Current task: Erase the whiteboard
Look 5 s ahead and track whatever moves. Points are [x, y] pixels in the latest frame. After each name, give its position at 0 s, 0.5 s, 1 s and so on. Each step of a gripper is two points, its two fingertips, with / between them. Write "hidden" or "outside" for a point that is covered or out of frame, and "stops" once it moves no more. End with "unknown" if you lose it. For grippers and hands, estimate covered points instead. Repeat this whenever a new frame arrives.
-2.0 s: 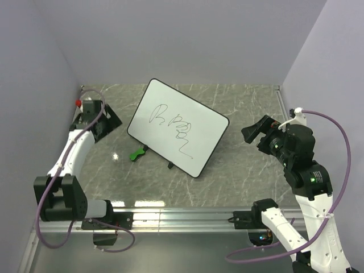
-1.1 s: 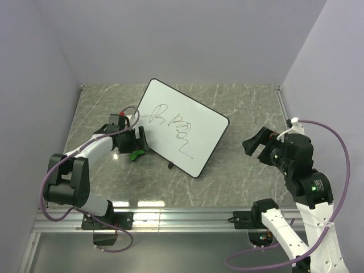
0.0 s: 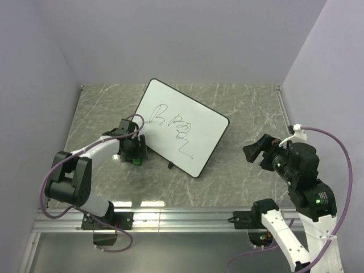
green eraser: [137, 158] [137, 157] [138, 155] [140, 148] [146, 140] [155, 135] [174, 132] [191, 132] [187, 127] [181, 117] [191, 125]
robot's left gripper: [132, 160]/[147, 157] [133, 157]/[145, 155] [137, 156]/[142, 156] [138, 156]/[142, 156] [144, 135]/[148, 134] [153, 135]/[157, 135] [170, 128]/[174, 128] [197, 134]/[201, 135] [168, 120]/[172, 119] [166, 112]/[169, 111] [191, 125]/[194, 125]
robot's right gripper: [245, 147]/[263, 153] [245, 146]/[263, 153] [242, 139]/[260, 146] [228, 124]/[243, 132] [220, 98]/[232, 105] [205, 92]/[212, 98] [190, 102]/[195, 105] [193, 109]/[193, 109] [194, 110]/[194, 110] stops

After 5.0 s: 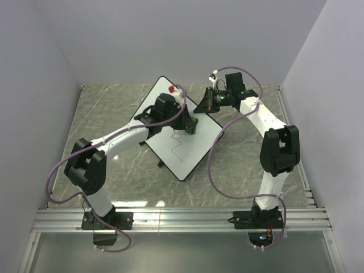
green eraser: [192, 125] [169, 107] [161, 112] [153, 112] [155, 110] [168, 118] [186, 142] [179, 145] [159, 119] [174, 140] [160, 133]
robot's left gripper: [191, 125]/[194, 125] [158, 98]/[161, 97] [161, 114]/[165, 113] [153, 111]/[156, 110] [150, 109]/[153, 108] [169, 110]/[172, 110] [194, 149]/[197, 150] [179, 145]/[183, 145] [157, 117]/[161, 116] [174, 139]/[178, 139] [161, 135]/[164, 135]

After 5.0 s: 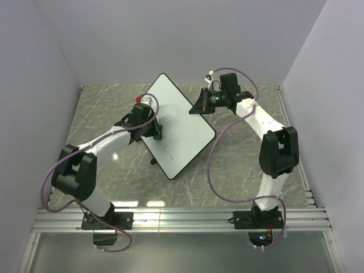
green eraser: [158, 132] [167, 147] [172, 161] [155, 148] [136, 134] [157, 147] [178, 151] [167, 146] [166, 145] [169, 145] [141, 124]
robot's left gripper: [157, 132]/[161, 131] [166, 147]/[169, 147] [172, 161]/[175, 161] [153, 147]/[157, 147] [130, 134]/[134, 133] [160, 147]/[163, 146] [179, 149]/[183, 148] [163, 145]/[167, 144] [170, 148]/[173, 147] [167, 148]/[171, 147] [138, 121]/[142, 120]
robot's right gripper: [190, 113]/[190, 113] [188, 112]/[189, 112] [188, 111]/[188, 111] [186, 113]/[186, 113] [183, 115]/[186, 116] [185, 115]/[186, 115] [188, 112]/[188, 112] [188, 112]/[188, 112] [189, 111]/[189, 111] [188, 111]/[189, 111] [182, 107]/[190, 113]

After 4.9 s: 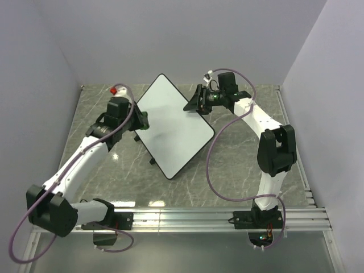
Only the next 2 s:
green eraser: [144, 121] [123, 153] [128, 155] stops
robot's left gripper: [142, 121]/[146, 120] [120, 153]/[124, 151] [113, 162]/[130, 153] [107, 99]/[126, 88] [109, 89]/[128, 78]
robot's right gripper: [184, 109]/[189, 113] [199, 97]/[211, 103] [223, 129]/[237, 137] [229, 126]/[245, 135] [237, 136]/[252, 145]

